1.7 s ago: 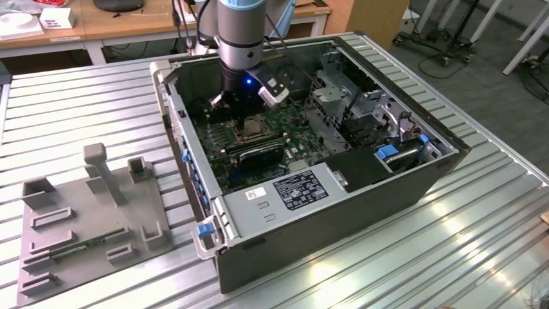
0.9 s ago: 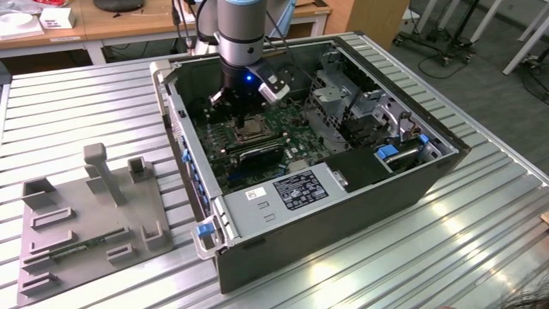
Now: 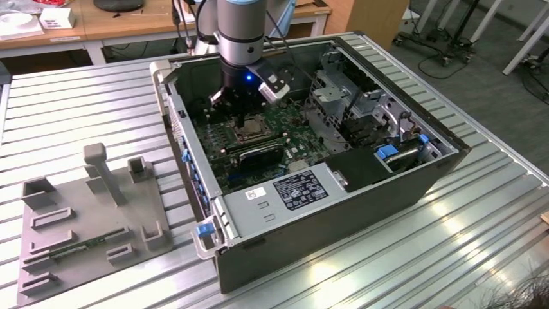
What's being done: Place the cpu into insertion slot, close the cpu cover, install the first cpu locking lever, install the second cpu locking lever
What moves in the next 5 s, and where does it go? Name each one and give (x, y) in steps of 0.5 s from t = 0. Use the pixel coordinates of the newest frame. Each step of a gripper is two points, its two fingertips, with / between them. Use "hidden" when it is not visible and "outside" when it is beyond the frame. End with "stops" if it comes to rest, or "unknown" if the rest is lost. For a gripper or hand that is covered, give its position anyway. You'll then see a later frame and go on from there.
gripper: (241, 126)/(241, 126) (241, 126)/(241, 126) (241, 126)/(241, 126) (242, 126)/(241, 126) (243, 125)/(243, 125) (246, 125)/(246, 125) (250, 123)/(250, 123) (253, 123)/(253, 123) stops

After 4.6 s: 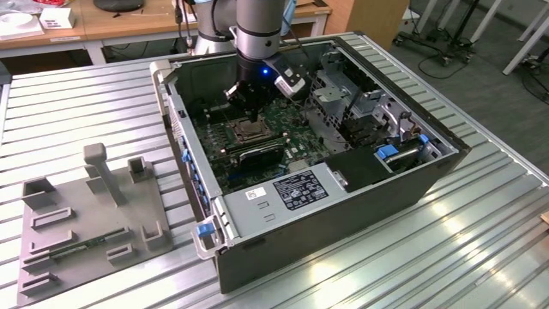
gripper: (254, 121)/(254, 121) (254, 121)/(254, 121) (254, 121)/(254, 121) (251, 122)/(250, 122) (245, 123)/(245, 123) (243, 123)/(243, 123) (242, 121)/(242, 121) (240, 121)/(240, 121) (238, 122)/(238, 122) stops

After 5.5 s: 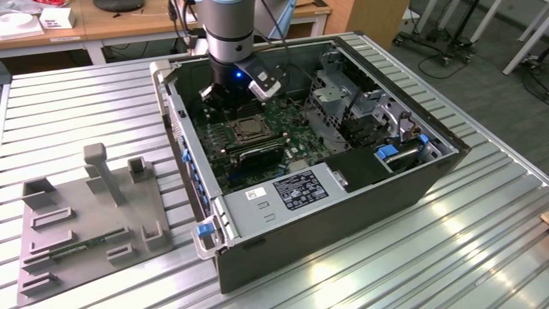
gripper: (235, 119)/(235, 119) (234, 119)/(234, 119) (234, 117)/(234, 117) (234, 114)/(234, 114) (234, 114)/(233, 114) (231, 115)/(231, 115) (231, 115)/(231, 115) (230, 115)/(230, 116) (229, 115)/(229, 115) (226, 116)/(226, 116) (222, 117)/(222, 117)

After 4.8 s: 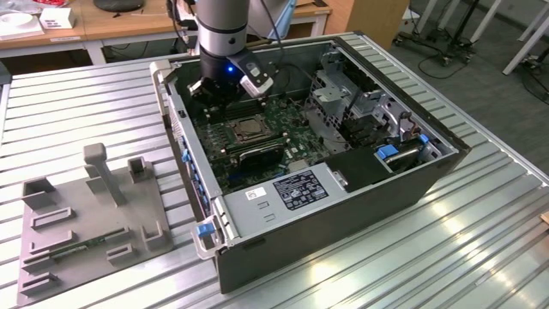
thin metal cpu locking lever: (223, 112) (223, 112) (223, 112) (223, 112) (223, 112) (223, 112) (223, 112) (225, 111) (228, 110) (232, 109) (237, 109)
gripper: (224, 116)/(223, 116) (221, 117)/(220, 117) (219, 117)/(219, 117) (219, 116)/(218, 116) (218, 115)/(218, 115) (217, 114)/(217, 114) (217, 113)/(217, 113) (217, 112)/(217, 112) (221, 111)/(221, 111) (228, 109)/(228, 109) (232, 108)/(232, 108)

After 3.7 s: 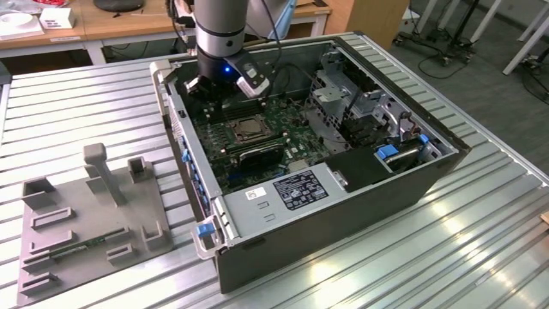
thin metal cpu locking lever: (226, 110) (230, 109) (234, 109) (238, 109) stops
gripper: (218, 112)/(218, 112) (224, 110)/(224, 110) (230, 108)/(230, 108) (233, 108)/(233, 108) stops

